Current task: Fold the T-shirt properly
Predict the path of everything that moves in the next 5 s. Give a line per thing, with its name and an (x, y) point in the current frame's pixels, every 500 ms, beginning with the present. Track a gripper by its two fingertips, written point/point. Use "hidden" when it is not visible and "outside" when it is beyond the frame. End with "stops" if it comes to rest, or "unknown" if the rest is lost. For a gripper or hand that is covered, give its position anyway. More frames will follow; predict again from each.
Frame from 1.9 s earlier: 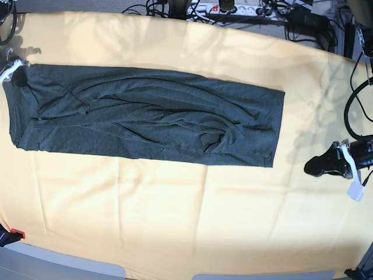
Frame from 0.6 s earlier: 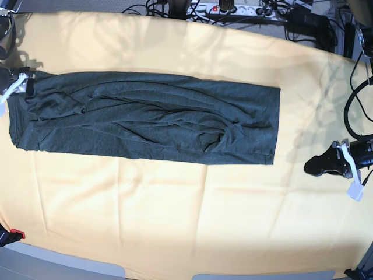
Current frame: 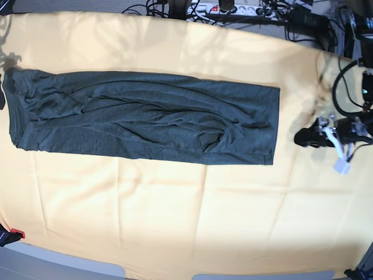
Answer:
dark grey T-shirt: (140, 117) (140, 117) (140, 117) (140, 117) (140, 117) (152, 117) (142, 117) (120, 115) stops
robot's left gripper: (309, 144)/(297, 142) (276, 132)/(265, 132) (265, 127)/(256, 125) (252, 128)/(251, 128) (266, 141)/(265, 141) (286, 148)/(286, 148) (259, 154)/(258, 153) (185, 144)/(185, 143) (157, 145)/(154, 143) (148, 153)/(142, 143) (198, 182)/(197, 182)
robot's right gripper: outside outside outside outside outside outside outside outside outside (2, 106)/outside (2, 106)/outside

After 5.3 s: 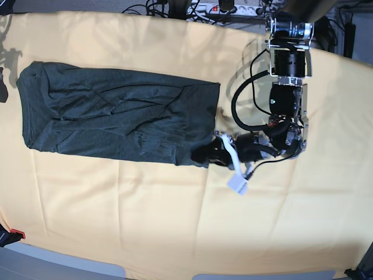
robot's left gripper: (197, 157)/(197, 157) (169, 137)/(169, 137) (194, 176)/(194, 176) (186, 139)/(186, 139) (162, 132)/(162, 131) (184, 163)/(183, 163) (195, 141)/(184, 131) (191, 133)/(185, 128) (188, 137)/(180, 129) (191, 135)/(180, 127) (192, 145)/(181, 137)

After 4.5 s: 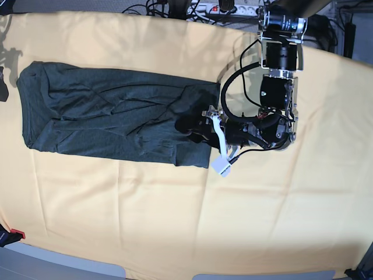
robot's left gripper: (191, 136)/(181, 128) (192, 146)/(181, 138) (199, 150)/(186, 143) (185, 138)/(184, 138) (179, 143)/(179, 142) (150, 109)/(150, 109) (159, 132)/(159, 132) (214, 160)/(213, 159) (185, 135)/(185, 135) (172, 144)/(171, 144) (168, 176)/(168, 176)

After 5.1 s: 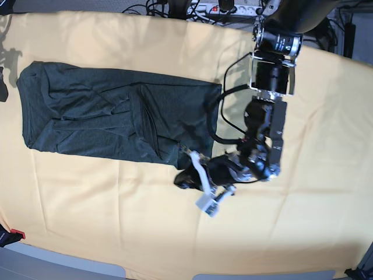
robot's left gripper: (180, 183)/(180, 183) (209, 150)/(208, 150) (182, 136)/(182, 136) (216, 157)/(216, 157) (202, 155)/(202, 155) (197, 155)/(197, 155) (187, 124)/(187, 124) (180, 119)/(180, 119) stops
robot's right gripper: (2, 105)/outside (2, 105)/outside (2, 105)/outside (2, 106)/outside (2, 105)/outside (2, 109)/outside (2, 111)/outside (19, 114)/(6, 107) (41, 110)/(33, 105) (63, 111)/(55, 108) (68, 111)/(61, 109)

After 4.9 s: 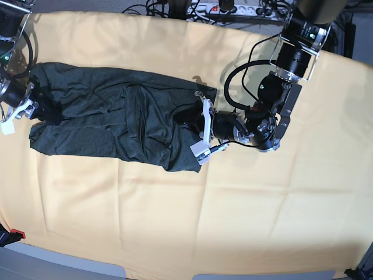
dark grey T-shirt: (120, 116) (121, 117) (118, 115) (107, 114) (97, 113) (115, 117) (133, 118) (135, 118) stops
robot's left gripper: (180, 118)/(180, 118) (179, 119)/(179, 118) (193, 152)/(192, 151) (220, 158)/(220, 158) (220, 158)/(220, 158) (219, 150)/(219, 149) (219, 148)/(219, 148) (219, 148)/(219, 148) (219, 148)/(219, 148) (219, 148)/(219, 148) (195, 142)/(195, 142)
robot's right gripper: (66, 111)/(59, 108) (65, 113)/(63, 112) (52, 114)/(51, 114) (35, 116)/(33, 116) (17, 127)/(16, 127) (60, 141)/(58, 142) (139, 137)/(138, 139) (158, 153)/(155, 156) (144, 157)/(130, 177) (92, 169)/(92, 170) (24, 151)/(24, 151)

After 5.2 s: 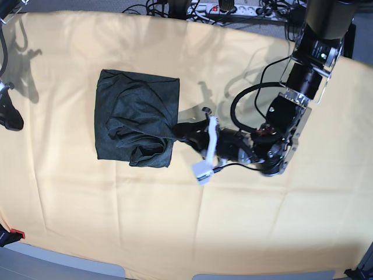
robot's left gripper: (177, 132)/(177, 132) (119, 141)/(117, 126) (129, 143)/(128, 124) (133, 134)/(134, 116) (130, 145)/(130, 127) (135, 133)/(135, 115) (135, 132)/(135, 131) (145, 148)/(145, 148) (173, 130)/(173, 130) (187, 132)/(184, 120) (184, 170)/(175, 148)
robot's right gripper: (19, 132)/(18, 132) (21, 119)/(20, 119) stops

